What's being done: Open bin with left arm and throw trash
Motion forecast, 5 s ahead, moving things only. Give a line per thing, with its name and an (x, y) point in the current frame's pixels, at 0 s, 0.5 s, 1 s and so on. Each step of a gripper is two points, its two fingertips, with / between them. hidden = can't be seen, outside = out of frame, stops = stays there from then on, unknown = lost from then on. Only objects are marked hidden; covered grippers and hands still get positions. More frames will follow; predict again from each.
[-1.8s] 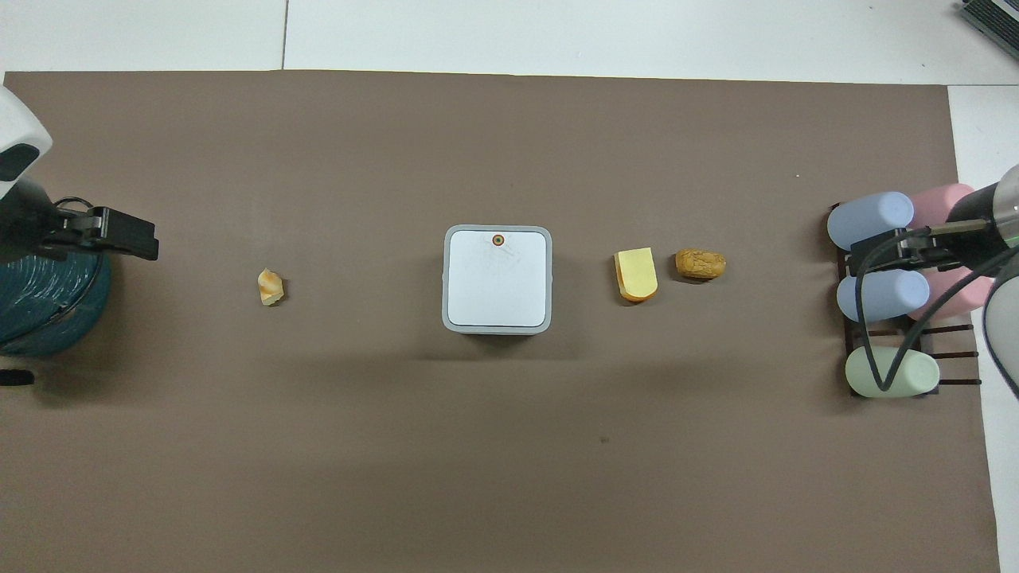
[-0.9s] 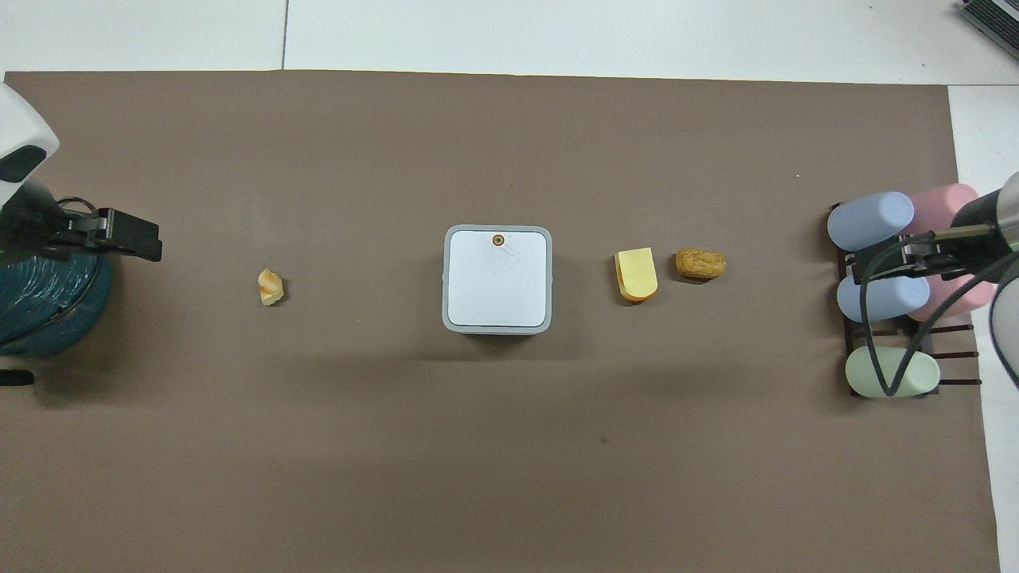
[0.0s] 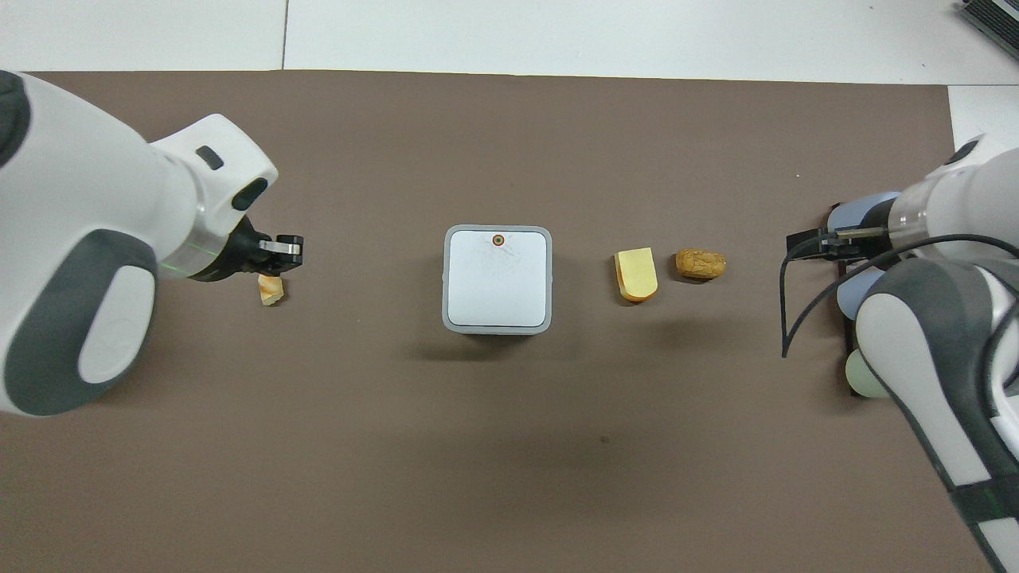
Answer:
white bin lid: (497, 279) (497, 279) (497, 279) (497, 279) (497, 279) (497, 307) stops
brown nugget: (699, 264) (699, 264) (699, 264) (699, 264) (699, 257) (707, 241) (650, 216) (559, 239) (511, 251) hidden (474, 302)
robot's left gripper: (269, 264)/(268, 264) (386, 251)/(385, 251) (448, 253)/(448, 253) (487, 257)/(486, 258) (495, 257)/(494, 257) (421, 235)/(420, 235) (314, 202)/(312, 203) (266, 216)/(231, 221) (271, 257)/(215, 262) (278, 269)/(231, 271) (286, 276)/(251, 277)
robot's right gripper: (865, 249)/(795, 251) (780, 245)/(721, 249) (740, 255)/(686, 261) (729, 255)/(677, 262) (722, 251)/(680, 257) (731, 241)/(686, 244) (680, 223)/(630, 222) (581, 240)/(530, 240) (532, 268)/(482, 272) (541, 264)/(479, 268) (608, 230)/(548, 226)

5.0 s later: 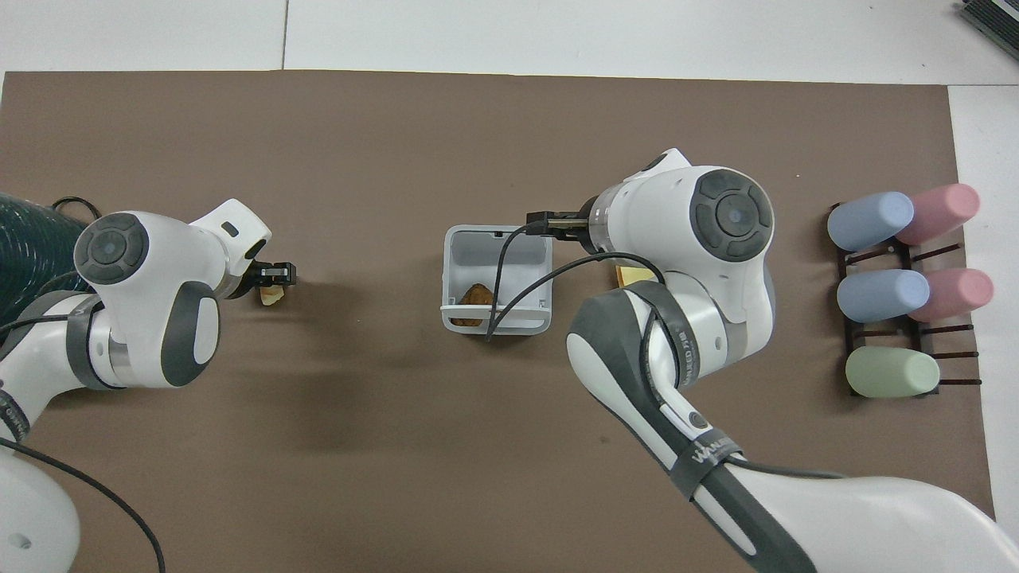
yellow cheese-like wedge: (635, 274) (635, 274) (635, 274) (635, 273) (643, 266) (658, 246) (621, 236) (551, 247) (510, 260) (518, 261) hidden
small beige bread piece: (271, 286) (269, 288) (289, 253) (372, 252) (457, 271) (504, 275) (513, 269) hidden hidden hidden hidden
robot's left gripper: (286, 275)/(250, 276) (276, 276)/(267, 276) (292, 241)/(288, 242) (361, 226)/(357, 227) (476, 258)/(468, 260) (503, 260)/(458, 270) (399, 205)/(332, 224) (223, 209)/(149, 216) (122, 235)/(37, 240) (122, 252)/(34, 255) (131, 258)/(45, 260)
robot's right gripper: (603, 231)/(544, 227) (663, 239)/(608, 238) (665, 263)/(613, 274) (650, 274)/(622, 283) (642, 273)/(636, 275) (665, 250)/(658, 252) (623, 238)/(615, 239) (544, 251)/(536, 252) (515, 270)/(498, 272) (539, 267)/(478, 275) (529, 274)/(467, 284)

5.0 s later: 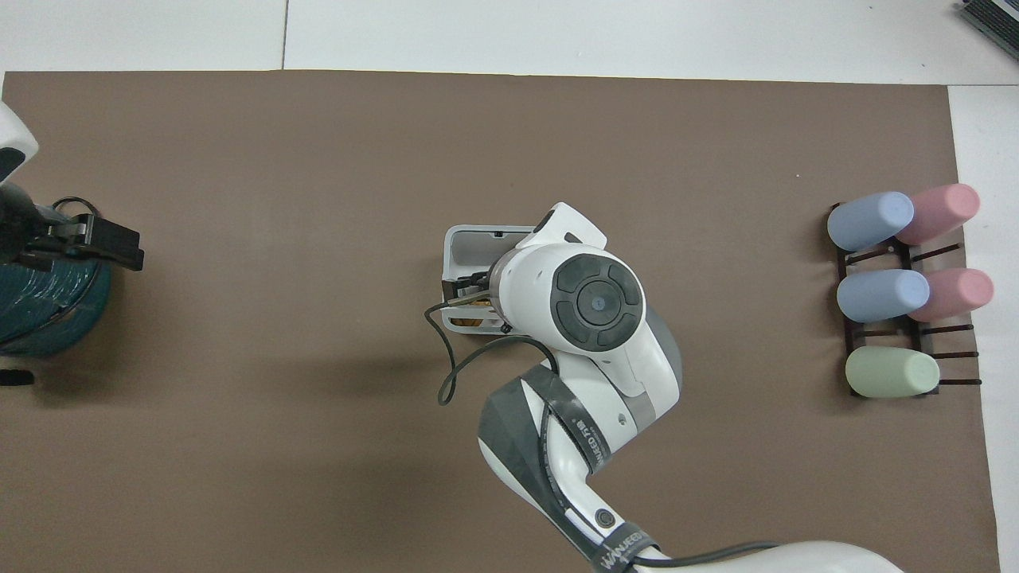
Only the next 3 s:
robot's right gripper: (529, 274)/(467, 284) (601, 245)/(537, 247) (740, 215)/(671, 211) (866, 246)/(791, 233) (939, 261)/(856, 245) (925, 268)/(840, 255) (925, 283)/(840, 271)

